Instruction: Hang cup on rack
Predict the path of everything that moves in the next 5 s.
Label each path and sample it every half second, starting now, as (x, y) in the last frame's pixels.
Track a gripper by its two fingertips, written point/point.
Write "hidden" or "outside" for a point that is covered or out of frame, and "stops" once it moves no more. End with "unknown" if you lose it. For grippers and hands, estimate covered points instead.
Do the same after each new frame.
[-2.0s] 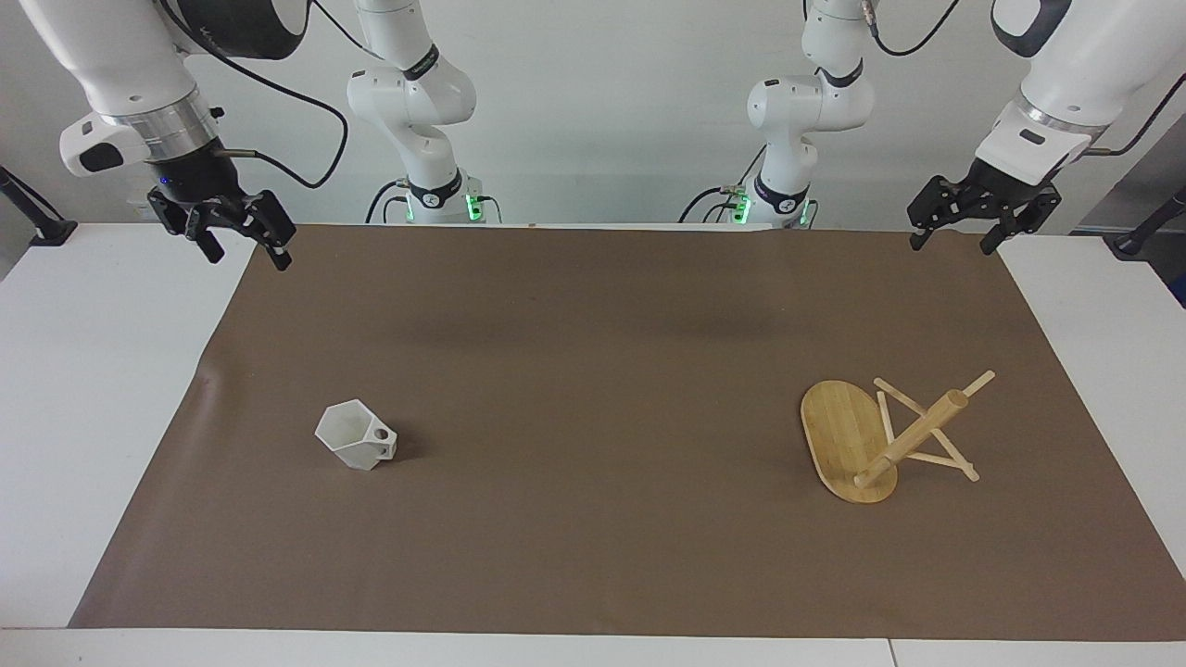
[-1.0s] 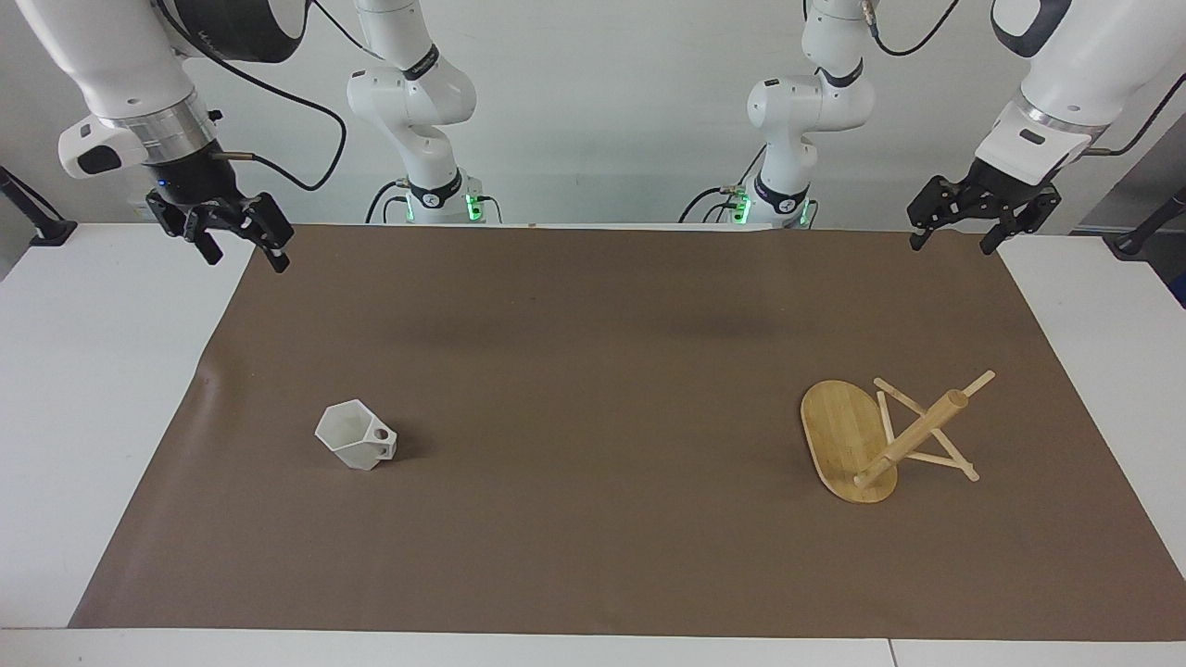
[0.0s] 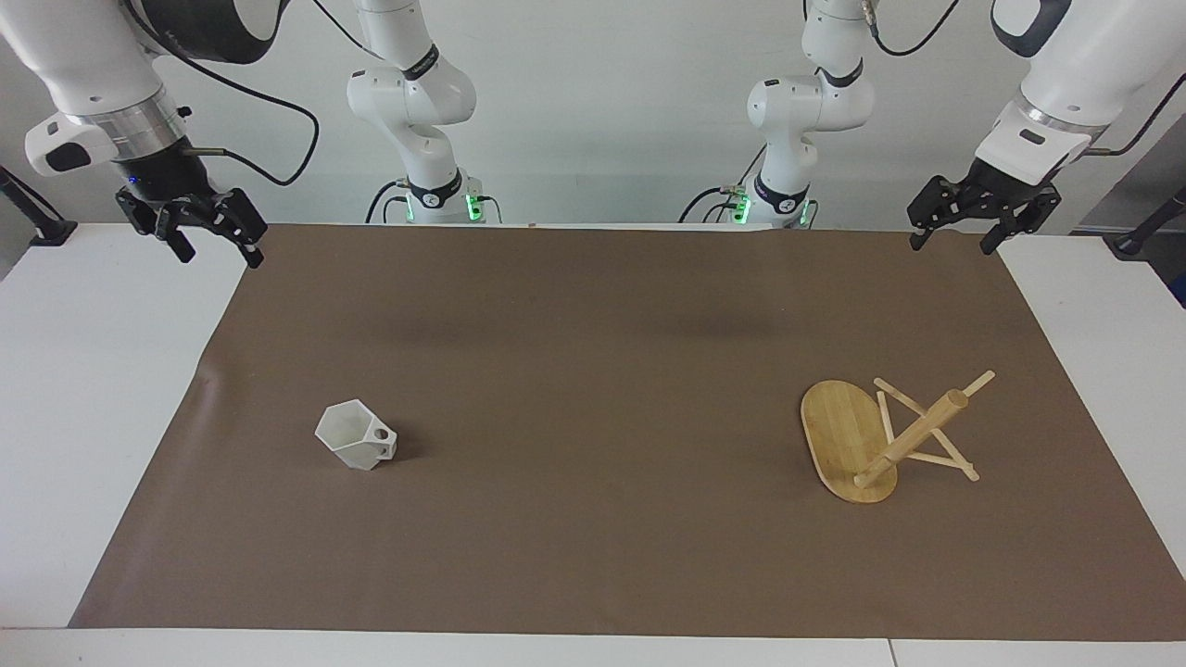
white hexagonal cup: (356, 435) (356, 435) (356, 435) (356, 435) (356, 435) (356, 435) (356, 435) (356, 435) (361, 437) (368, 437) (408, 413)
robot's right gripper: (190, 258)/(254, 264) (206, 254)/(269, 257) (203, 254)/(266, 257) (184, 277)/(252, 279) (226, 361)/(290, 362) (280, 416)/(337, 418) (286, 423)/(340, 429) (294, 433)/(345, 441) (325, 442)/(355, 445) (331, 447)/(334, 447) (376, 420)/(380, 420)

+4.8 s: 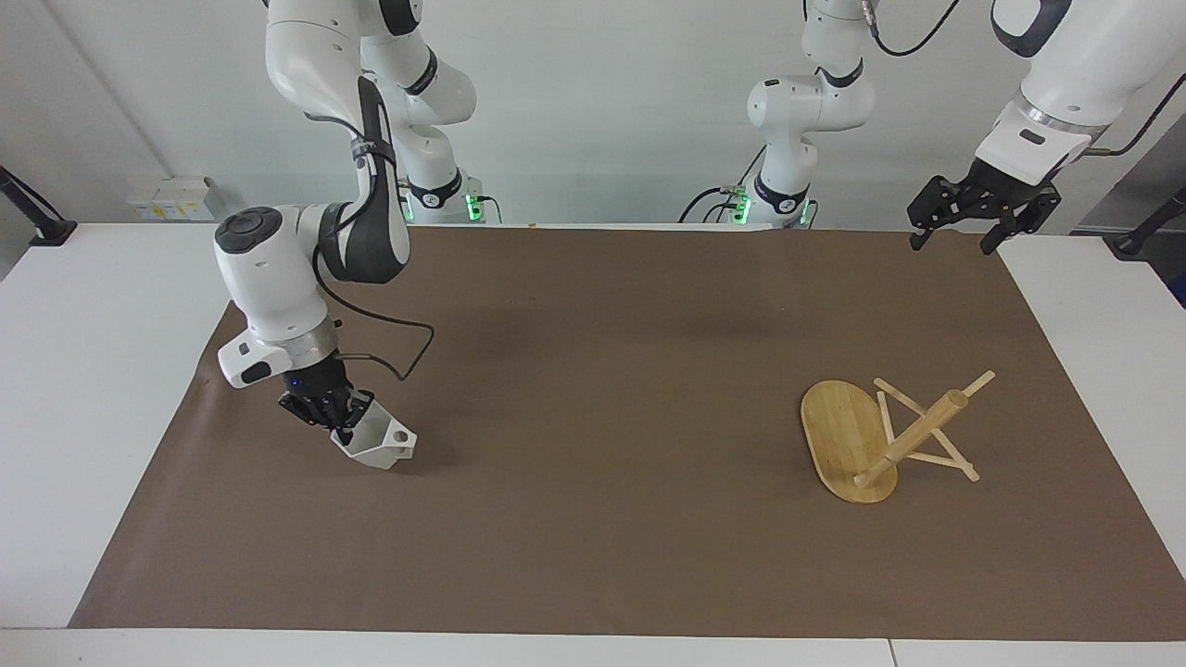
white hexagonal cup: (373, 434) (461, 381) (571, 338) (650, 313) (724, 291) (743, 285) (749, 283) stops
robot's left gripper: (919, 244)/(985, 247) (919, 244)/(985, 247) (917, 242)/(983, 245) (916, 243)/(980, 242) (865, 243)/(911, 232) (837, 273)/(846, 241) (854, 325)/(827, 269) (812, 333)/(792, 275) (792, 325)/(774, 268) (773, 319)/(758, 263) (771, 317)/(760, 277)
robot's right gripper: (345, 439)/(348, 439) (431, 390)/(435, 390) (537, 353)/(541, 352) (631, 327)/(634, 326) (691, 310)/(694, 309) (716, 303)/(719, 301) stops

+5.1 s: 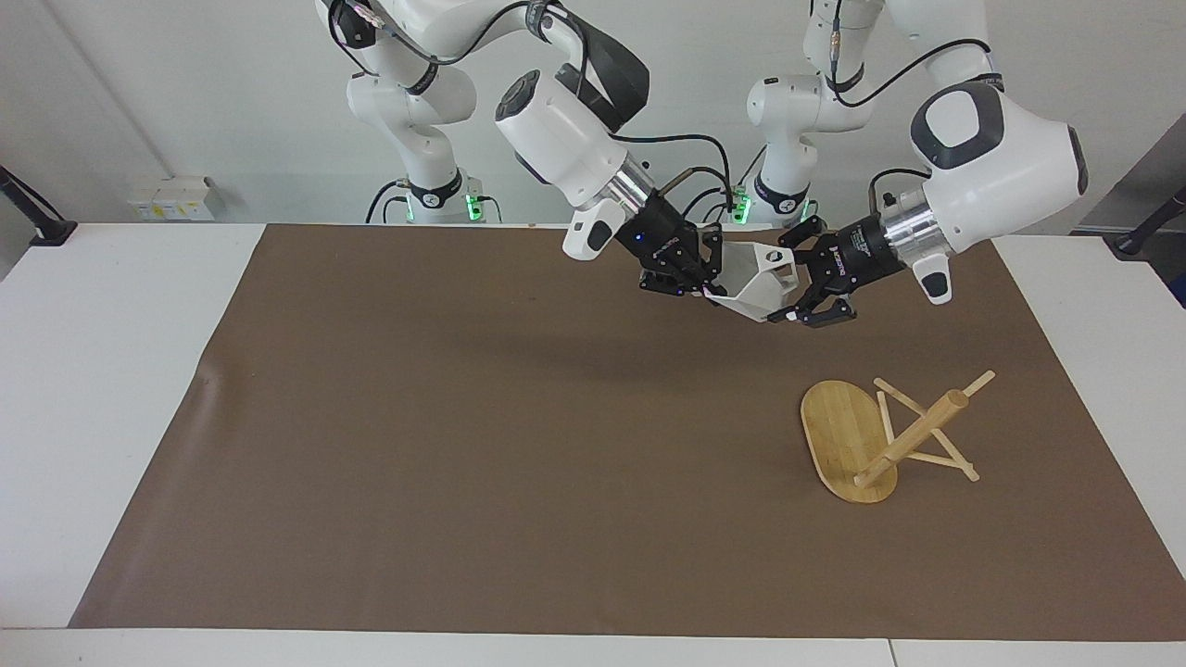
white hexagonal cup: (752, 280) (754, 274) (762, 279) (783, 308) (804, 346) (826, 373) (837, 392) (845, 408) (856, 415) (877, 419) (877, 421)
robot's left gripper: (771, 317)/(760, 276) (773, 311)/(761, 271) (780, 308)/(767, 268) (810, 338)/(786, 300) (837, 359)/(804, 327) (849, 376)/(811, 349) (856, 387)/(817, 364) (857, 404)/(817, 384) (865, 408)/(826, 390) (884, 411)/(845, 395) (880, 411)/(843, 397)
robot's right gripper: (720, 301)/(722, 300) (713, 305)/(731, 294) (689, 309)/(744, 277) (633, 348)/(688, 321) (467, 366)/(526, 341) (355, 333)/(420, 319) (298, 289)/(361, 284) (267, 269)/(329, 267) (228, 257)/(287, 260) (206, 266)/(268, 267) (209, 270)/(272, 275)

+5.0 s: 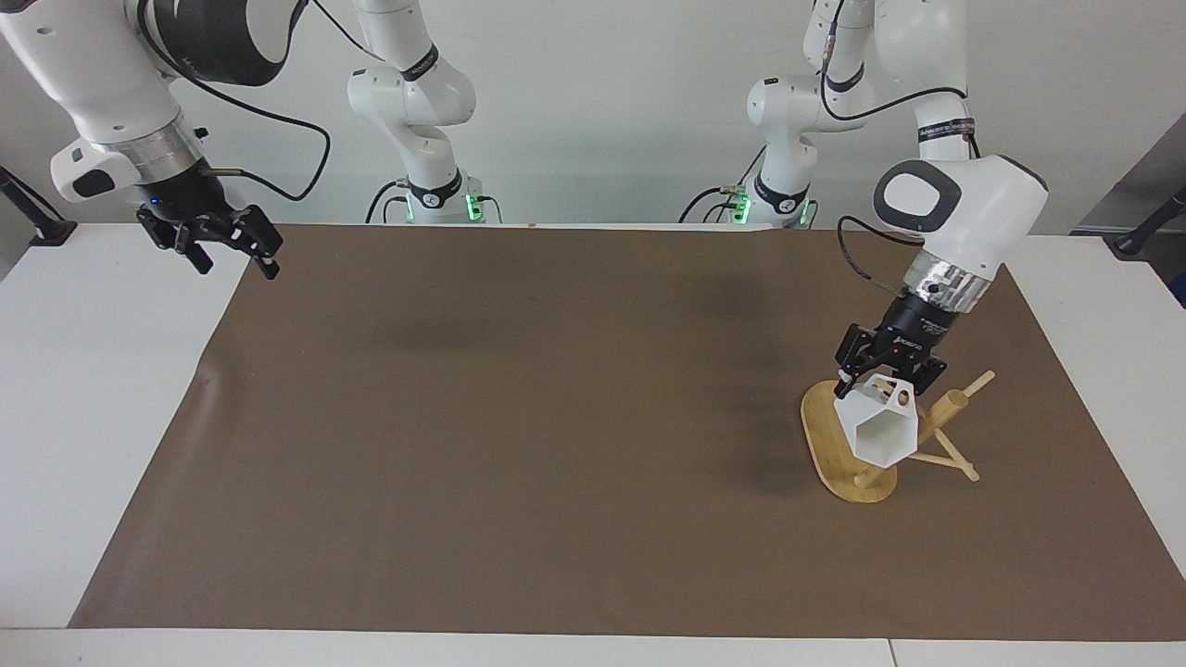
robot's left gripper: (880, 411)/(843, 397) (888, 411)/(852, 399) (887, 410)/(852, 399) (887, 410)/(852, 399) (888, 408)/(847, 394) (895, 381)/(844, 358) (907, 343)/(858, 305) (876, 327)/(850, 282) (855, 305)/(864, 268) (860, 295)/(904, 277) (880, 265)/(944, 264)

